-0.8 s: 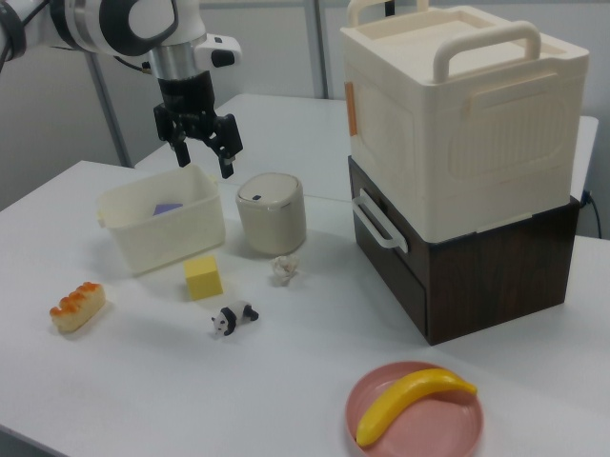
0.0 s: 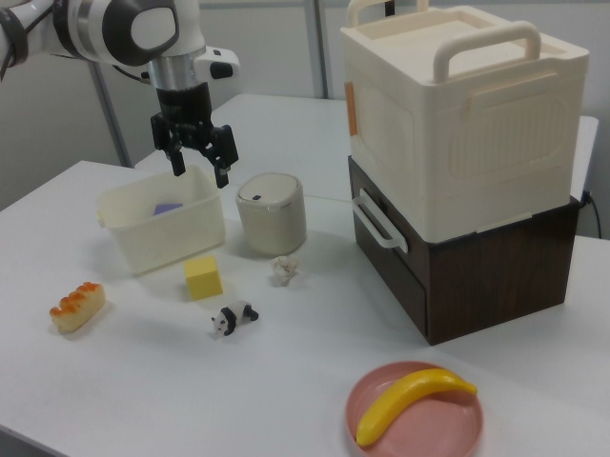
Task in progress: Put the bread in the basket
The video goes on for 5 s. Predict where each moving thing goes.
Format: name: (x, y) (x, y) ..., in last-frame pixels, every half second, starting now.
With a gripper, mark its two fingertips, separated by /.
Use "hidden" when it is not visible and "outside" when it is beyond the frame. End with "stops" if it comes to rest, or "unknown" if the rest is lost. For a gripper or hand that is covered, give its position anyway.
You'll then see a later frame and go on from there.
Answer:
robot gripper: (179, 174)/(222, 187) (179, 175)/(222, 187) (178, 176)/(221, 188) (177, 176)/(221, 189) (177, 177)/(220, 189) (172, 182)/(216, 194) (165, 189)/(209, 202) (129, 208)/(174, 216) (93, 233)/(139, 237) (71, 274)/(116, 273) (58, 304)/(96, 303)

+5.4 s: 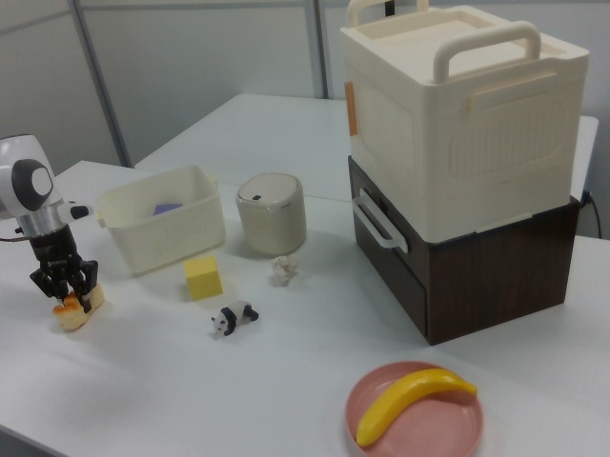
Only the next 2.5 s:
toy bread loaf: (78, 307) (74, 239) (130, 178) hidden hidden hidden
robot gripper: (67, 303)/(88, 311) (61, 235)/(82, 245) (118, 176)/(135, 187) (137, 172)/(161, 181) (146, 179)/(180, 186) (156, 186)/(199, 191)

